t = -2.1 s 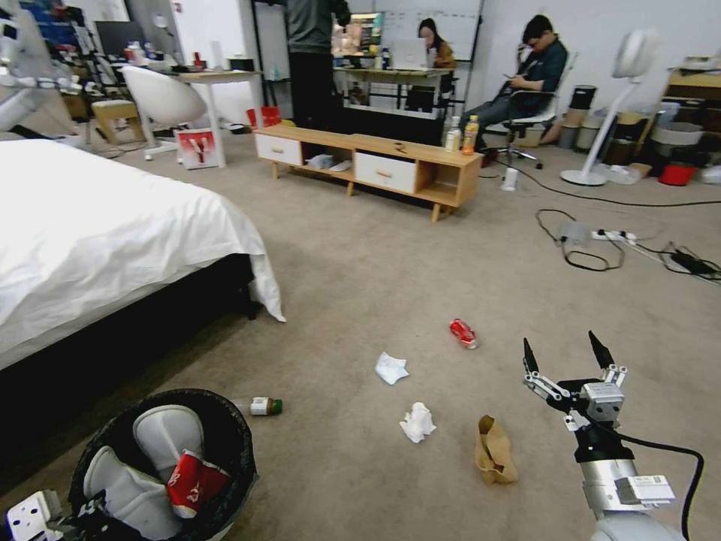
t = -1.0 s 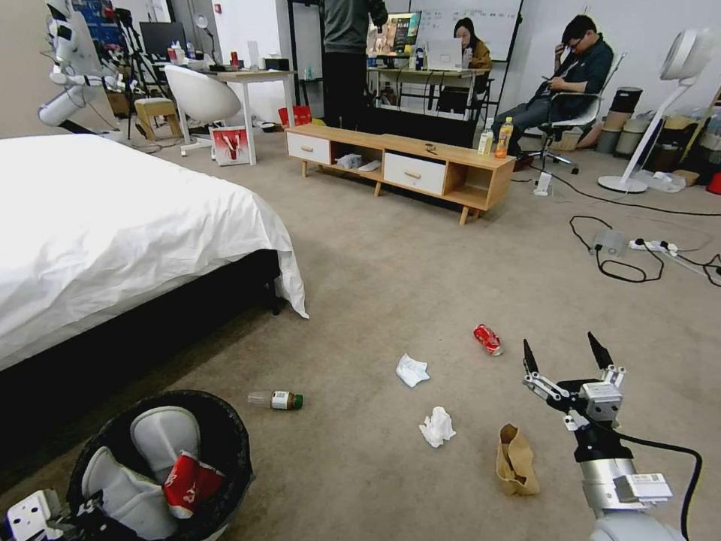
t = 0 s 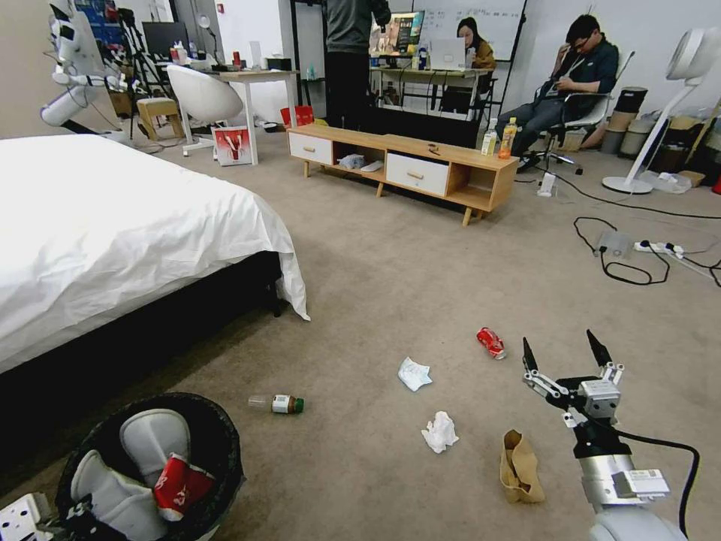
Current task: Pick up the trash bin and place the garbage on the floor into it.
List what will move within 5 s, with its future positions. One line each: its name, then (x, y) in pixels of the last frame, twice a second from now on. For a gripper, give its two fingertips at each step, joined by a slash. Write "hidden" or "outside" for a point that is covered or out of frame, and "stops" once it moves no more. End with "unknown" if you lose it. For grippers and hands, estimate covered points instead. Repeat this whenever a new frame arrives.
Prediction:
trash bin with black liner: (151, 479) (137, 482) (139, 484) (147, 485) (154, 486) (157, 488) (159, 490) (160, 492) stops
robot's left gripper: (84, 502)/(86, 501) (70, 507)/(72, 506) (71, 508)/(73, 507) (83, 505)/(86, 504) (92, 505)/(94, 503) (96, 508)/(98, 507) (96, 509)/(98, 508) (97, 510)/(99, 509) stops
robot's right gripper: (589, 337)/(526, 343) (585, 353)/(526, 354) (560, 420)/(507, 415) (565, 467)/(513, 460) (567, 481)/(517, 470) (556, 483)/(510, 471) (525, 472)/(483, 462) (520, 474)/(479, 465) (517, 477)/(476, 468) (514, 480)/(486, 474) (511, 481)/(505, 480)

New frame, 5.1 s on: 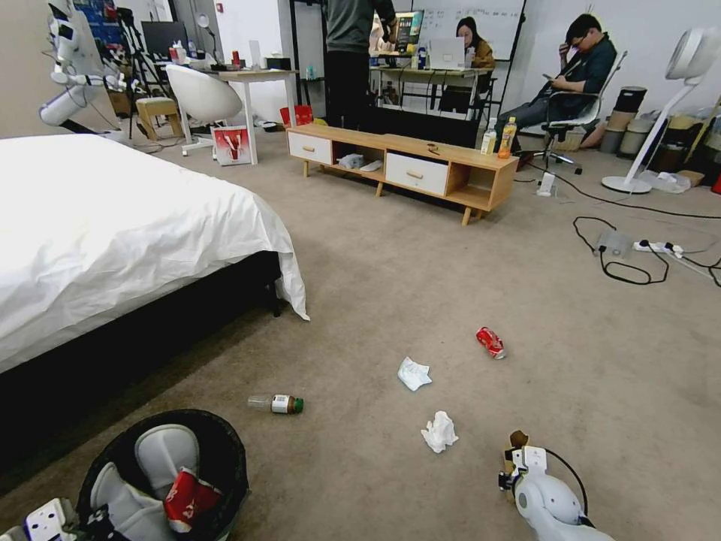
trash bin with black liner: (163, 494) (170, 482) (177, 459) (180, 440) (185, 431) (187, 423) (188, 419) (192, 419) (199, 424) stops
brown paper bag: (522, 467) (520, 427) (479, 340) (377, 289) (246, 303) (172, 332) (188, 369) (206, 383) (219, 393) stops
robot's left gripper: (101, 512)/(103, 511) (109, 504)/(111, 502) (117, 476)/(119, 475) (123, 456)/(125, 455) (128, 445)/(130, 443) (130, 432)/(132, 432) (131, 427)/(133, 426) (138, 428)/(140, 427) (143, 430)/(145, 429) (149, 433)/(151, 432) (147, 435)/(149, 434)
robot's right gripper: (511, 479)/(509, 478) (526, 458)/(526, 458) (481, 358)/(481, 358) (367, 279)/(367, 279) (216, 297)/(215, 297) (163, 371)/(163, 371) (198, 405)/(198, 405) (212, 417)/(211, 417) (230, 423)/(230, 424) (240, 424)/(237, 426) (248, 398)/(216, 418)

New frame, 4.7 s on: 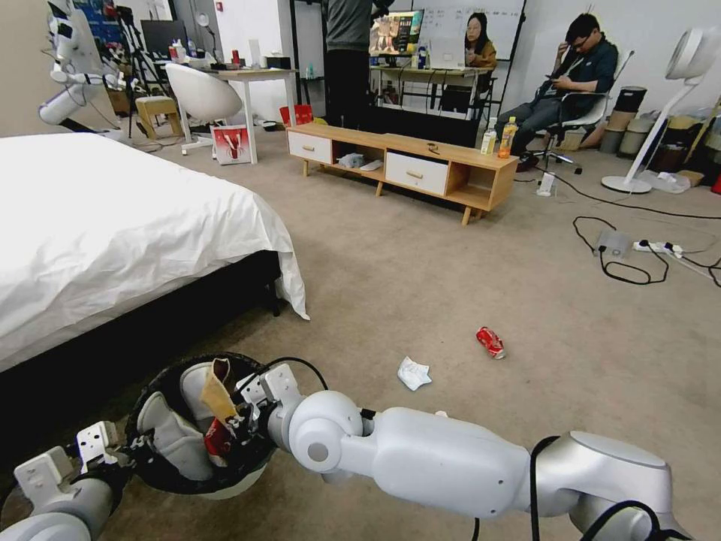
trash bin with black liner: (203, 426) (199, 429) (196, 432) (188, 438) (169, 457) (161, 473) (168, 477) (173, 477) (172, 477) (171, 478) (167, 480)
brown paper bag: (221, 394) (220, 401) (220, 407) (216, 415) (199, 431) (191, 446) (198, 450) (203, 450) (203, 450) (202, 452) (197, 453)
crumpled white tissue: (439, 432) (439, 432) (439, 432) (439, 432) (439, 432) (439, 432) (439, 432) (452, 436) (469, 443) (472, 444) (477, 459)
robot's left gripper: (148, 434)/(150, 433) (146, 435)/(148, 434) (143, 438)/(145, 437) (132, 444)/(134, 443) (99, 474)/(101, 473) (94, 487)/(96, 486) (105, 492)/(108, 491) (109, 494)/(111, 492) (108, 493)/(110, 491) (106, 494)/(109, 493) (100, 496)/(102, 494)
robot's right gripper: (243, 414)/(229, 423) (250, 391)/(210, 416) (255, 368)/(203, 398) (374, 293)/(327, 306) (464, 242)/(416, 248) (562, 264)/(501, 276) (579, 330)/(515, 337) (556, 349)/(496, 352) (559, 352)/(498, 353) stops

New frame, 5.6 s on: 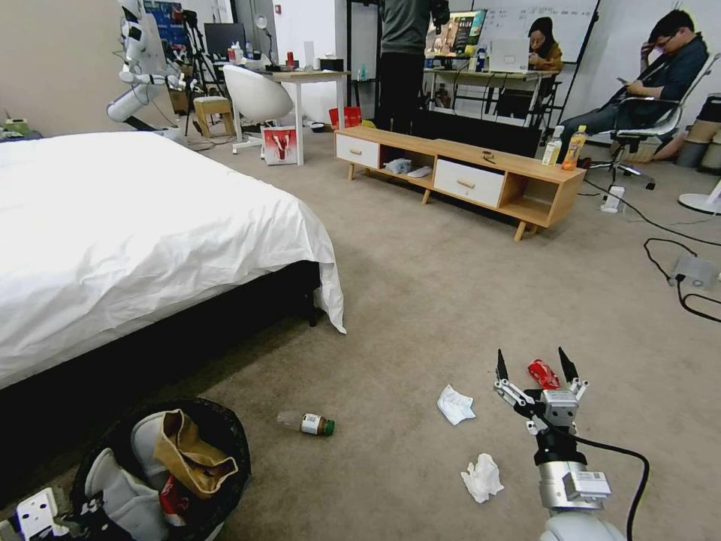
robot's right gripper: (560, 354)/(500, 355) (559, 353)/(499, 356) (540, 387)/(487, 385) (523, 443)/(474, 438) (518, 460)/(471, 453) (502, 472)/(459, 464) (493, 477)/(452, 467) (499, 480)/(459, 471) (496, 484)/(460, 475) (489, 484)/(466, 478) (482, 485)/(480, 484)

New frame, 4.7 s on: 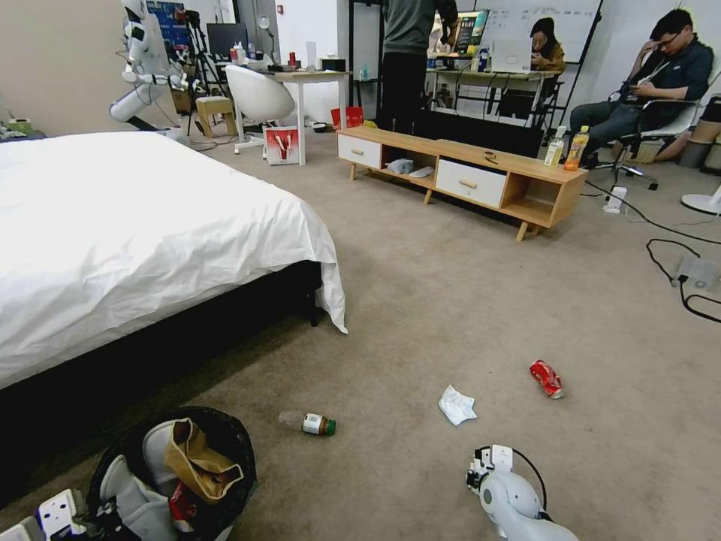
trash bin with black liner: (171, 490) (173, 488) (176, 475) (182, 452) (190, 434) (190, 427) (188, 423) (192, 424) (196, 425) (201, 425) (206, 428)
brown paper bag: (201, 462) (202, 460) (205, 448) (209, 428) (216, 415) (218, 412) (216, 408) (220, 408) (222, 410) (224, 412) (232, 413)
crumpled white tissue: (484, 478) (487, 467) (475, 411) (410, 328) (290, 298) (175, 352) (181, 412) (216, 418) (216, 416) (215, 416) (232, 412)
robot's left gripper: (109, 503)/(111, 502) (109, 503)/(111, 502) (117, 491)/(120, 490) (117, 465)/(119, 464) (129, 446)/(131, 445) (130, 437)/(132, 436) (131, 434)/(133, 433) (133, 434)/(135, 433) (138, 435)/(140, 434) (143, 434)/(145, 433) (148, 437)/(150, 436)
robot's right gripper: (487, 483)/(472, 479) (482, 485)/(482, 485) (483, 413)/(483, 413) (430, 315)/(430, 315) (279, 278)/(279, 278) (164, 364)/(164, 364) (191, 424)/(191, 424) (225, 427)/(224, 427) (228, 425)/(227, 425) (225, 423)/(225, 424) (241, 421)/(241, 421)

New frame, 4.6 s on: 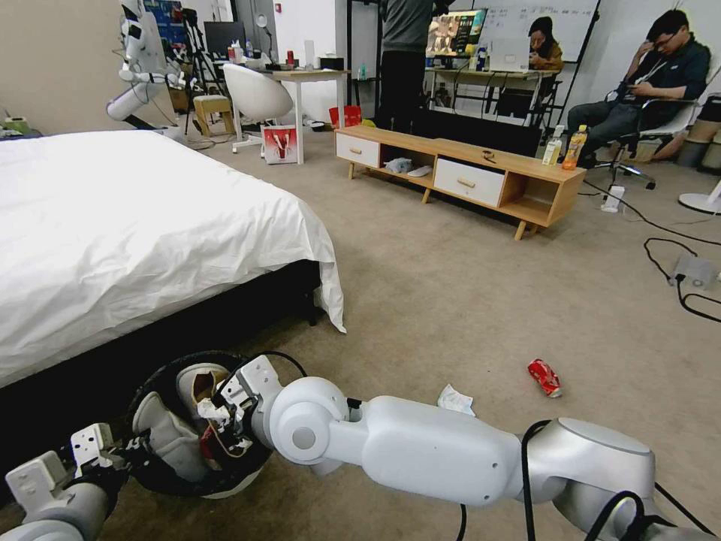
trash bin with black liner: (202, 425) (207, 429) (211, 431) (210, 432) (209, 434) (204, 438) (188, 449) (169, 465) (166, 470) (173, 467) (177, 465)
brown paper bag: (224, 413) (234, 413) (238, 415) (235, 417) (234, 420) (228, 422) (212, 430) (195, 444) (193, 450) (201, 448) (205, 446)
crumpled white tissue: (215, 416) (236, 411) (240, 410) (243, 421) (243, 426) (238, 428) (225, 436) (209, 451) (208, 456) (215, 456) (219, 454)
robot's left gripper: (144, 435)/(146, 434) (149, 438)/(150, 437) (151, 440)/(153, 439) (150, 441)/(152, 441) (150, 443)/(152, 442) (144, 446)/(146, 445) (130, 453)/(132, 452) (93, 479)/(95, 478) (96, 487)/(99, 486) (106, 483)/(109, 482) (111, 481)/(114, 479)
robot's right gripper: (225, 425)/(225, 425) (244, 420)/(244, 421) (249, 414)/(243, 418) (256, 398)/(223, 419) (262, 390)/(213, 420) (259, 350)/(203, 379) (360, 266)/(308, 276) (512, 204)/(456, 210) (569, 276)/(504, 284) (613, 309)/(536, 311) (597, 332)/(526, 329)

